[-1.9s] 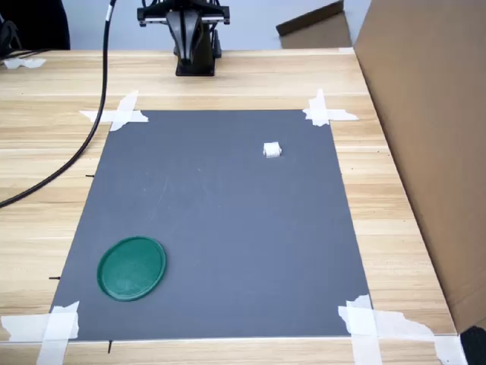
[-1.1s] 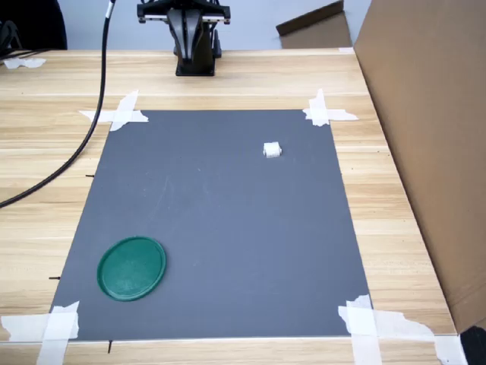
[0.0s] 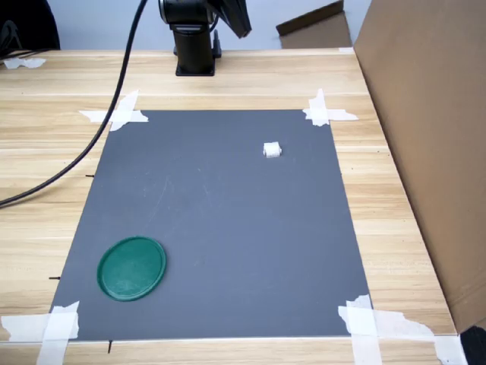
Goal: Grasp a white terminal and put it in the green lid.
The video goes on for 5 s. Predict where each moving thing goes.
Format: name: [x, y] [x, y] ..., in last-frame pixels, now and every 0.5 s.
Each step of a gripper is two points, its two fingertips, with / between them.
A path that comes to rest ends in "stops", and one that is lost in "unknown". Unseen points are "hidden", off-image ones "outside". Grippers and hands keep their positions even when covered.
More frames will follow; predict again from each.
gripper: [244, 34]/[244, 34] [248, 60]/[243, 63] [256, 63]/[236, 88] [255, 86]/[240, 113] [270, 102]/[262, 129] [287, 109]/[276, 136] [298, 127]/[292, 146] [271, 106]/[264, 116] [257, 103]/[246, 130] [266, 108]/[254, 134] [267, 124]/[265, 152]

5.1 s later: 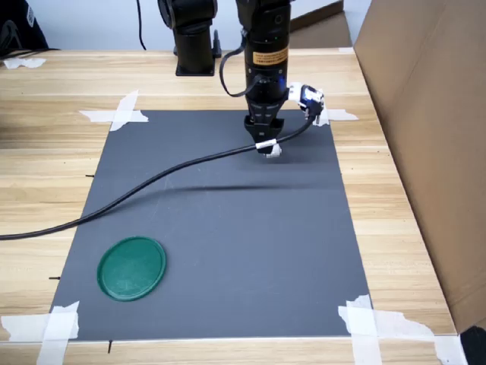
white terminal block: [272, 150] [272, 150] [272, 150] [262, 150] [246, 148] [176, 177] hidden hidden hidden [128, 260] [128, 260]
gripper: [268, 125]/[266, 153] [274, 131]/[267, 158] [273, 134]/[267, 160] [273, 144]/[269, 157] [244, 142]/[233, 154] [167, 176]/[146, 188] [142, 230]/[120, 243] [134, 247]/[112, 258] [150, 239]/[97, 265] [101, 174]/[93, 175] [102, 86]/[102, 86]

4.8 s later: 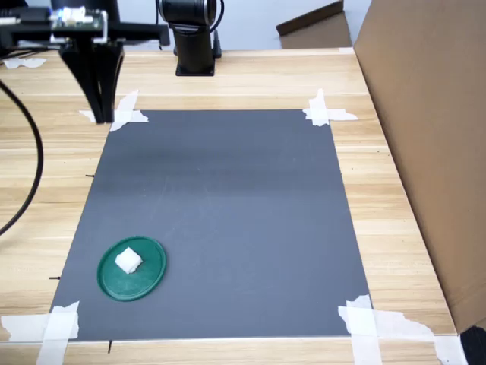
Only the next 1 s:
gripper: [108, 117]/[108, 117] [100, 17]/[100, 17] [150, 46]/[150, 46]

